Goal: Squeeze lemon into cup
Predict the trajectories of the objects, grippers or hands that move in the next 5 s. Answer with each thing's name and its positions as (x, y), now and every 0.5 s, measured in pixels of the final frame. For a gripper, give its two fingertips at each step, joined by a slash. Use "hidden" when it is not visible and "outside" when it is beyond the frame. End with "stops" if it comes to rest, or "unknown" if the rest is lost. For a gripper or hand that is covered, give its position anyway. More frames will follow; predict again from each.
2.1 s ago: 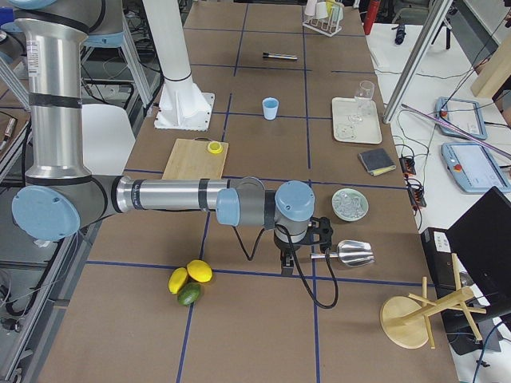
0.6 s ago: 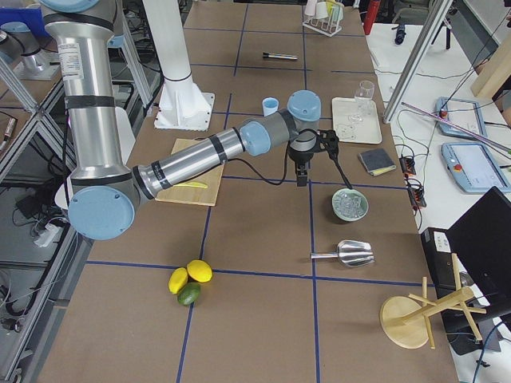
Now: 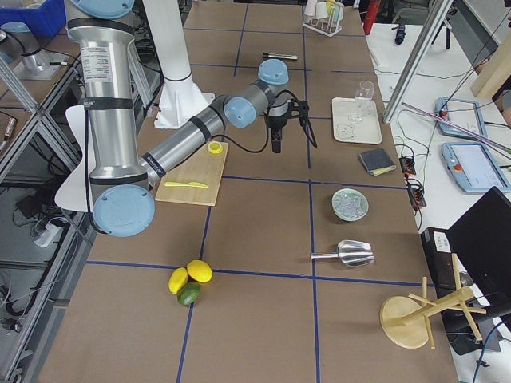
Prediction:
robot's right gripper: (278, 133)/(278, 153) (255, 121)/(252, 138) (232, 123)/(228, 138) (225, 138)/(222, 152) (222, 139)/(219, 153) (219, 140)/(216, 154) (218, 140)/(215, 154) (218, 141)/(216, 152) (218, 142)/(216, 151) (217, 141)/(216, 148) (219, 138)/(217, 145)

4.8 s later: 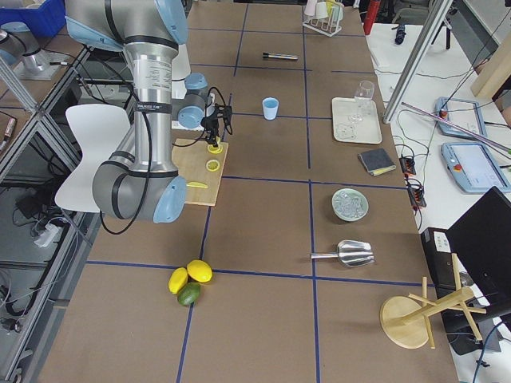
yellow lemon slice: (216, 141) (224, 133) (246, 111) (262, 98) (272, 95) (274, 95) (273, 95) (272, 94) hidden hidden hidden
robot's right gripper: (217, 140)/(216, 147) (225, 133)/(223, 141) (247, 111)/(245, 118) (266, 95)/(263, 102) (276, 94)/(274, 101) (277, 96)/(275, 103) (274, 95)/(271, 102) (273, 96)/(271, 103) (274, 92)/(270, 103) (276, 91)/(271, 104) (286, 112)/(285, 126)

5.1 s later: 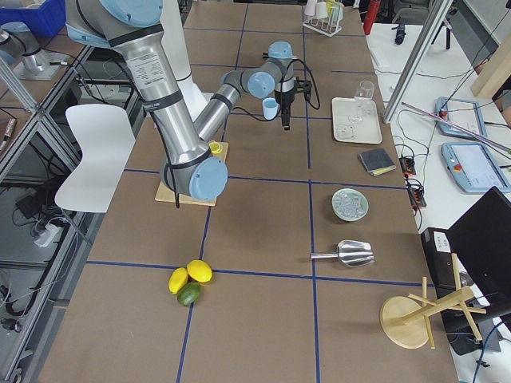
metal muddler with black tip: (280, 56) (280, 56) (280, 56) (280, 56) (280, 56) (280, 56) (280, 56) (280, 55) (280, 55) (287, 54) (294, 52)
robot's left gripper: outside/(301, 1) (299, 15)/(297, 21) (295, 25)/(293, 31) (291, 34)/(289, 41) (290, 44)/(288, 51) (289, 51)/(286, 58) (287, 53)/(285, 60) (287, 55)/(285, 61) (286, 58)/(285, 60) (287, 57)/(286, 59) (301, 53)/(300, 55)
robot's right gripper: (289, 121)/(289, 135) (300, 158)/(305, 173) (312, 191)/(321, 212) (310, 214)/(320, 238) (307, 227)/(317, 251) (305, 232)/(312, 258) (305, 229)/(311, 255) stops

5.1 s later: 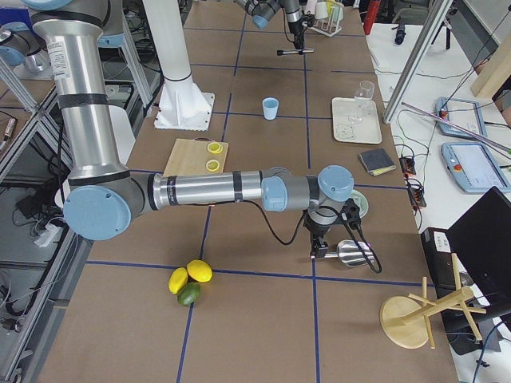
metal muddler with black tip: (295, 52) (310, 46) (325, 41) (334, 37) (323, 41) (309, 51) (299, 60) (289, 69) (286, 73) (283, 76) (281, 79)
robot's left gripper: (305, 52)/(304, 54) (325, 43)/(324, 46) (343, 33)/(340, 36) (343, 34)/(341, 38) (332, 34)/(330, 37) (318, 44)/(317, 46) (302, 58)/(300, 59) (295, 65)/(293, 66) (292, 65)/(290, 67) (288, 70)/(286, 73) (288, 74)/(286, 76)
robot's right gripper: (306, 227)/(313, 252) (306, 223)/(314, 249) (307, 221)/(314, 247) (307, 219)/(315, 245) (301, 216)/(308, 242) (286, 228)/(288, 256) (281, 232)/(281, 261) stops

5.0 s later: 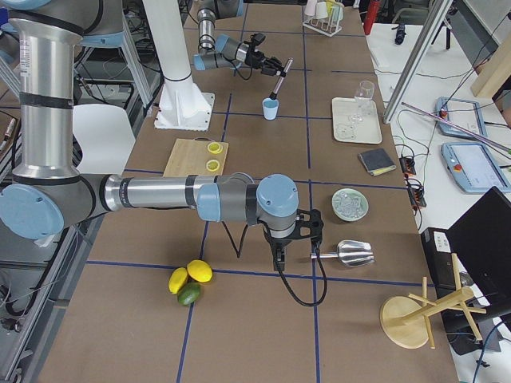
metal muddler with black tip: (281, 79) (282, 83) (281, 87) (281, 90) (280, 94) (279, 89) (277, 79) (290, 67) (304, 56) (299, 41) (291, 36)
robot's left gripper: (288, 73)/(286, 76) (288, 78)/(286, 80) (288, 80)/(286, 83) (288, 84)/(286, 87) (287, 88)/(285, 92) (285, 87)/(283, 90) (285, 71)/(282, 74) (302, 56)/(299, 59) (315, 48)/(312, 51) (311, 33)/(307, 35) (292, 38)/(289, 40)

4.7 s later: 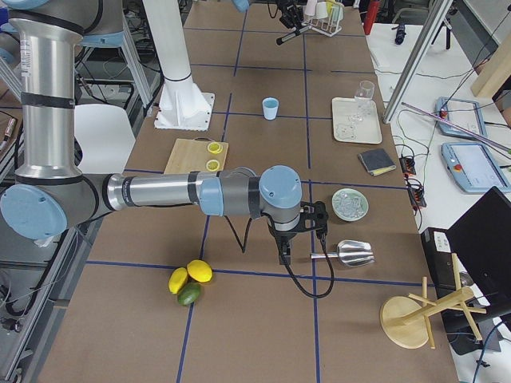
metal muddler with black tip: (294, 34) (290, 37) (285, 39) (281, 41) (281, 46) (280, 50) (280, 54) (280, 57) stops
robot's left gripper: (303, 34)/(299, 36) (291, 37)/(288, 39) (288, 41)/(286, 43) (287, 47)/(286, 50) (286, 49)/(285, 52) (286, 52)/(286, 55) (286, 58)/(286, 61) (286, 58)/(286, 62) (287, 52)/(286, 62) (297, 41)/(296, 51) (308, 15)/(304, 23)
robot's right gripper: (284, 228)/(285, 258) (280, 231)/(279, 261) (275, 234)/(274, 264) (275, 232)/(275, 262) (276, 228)/(277, 257) stops

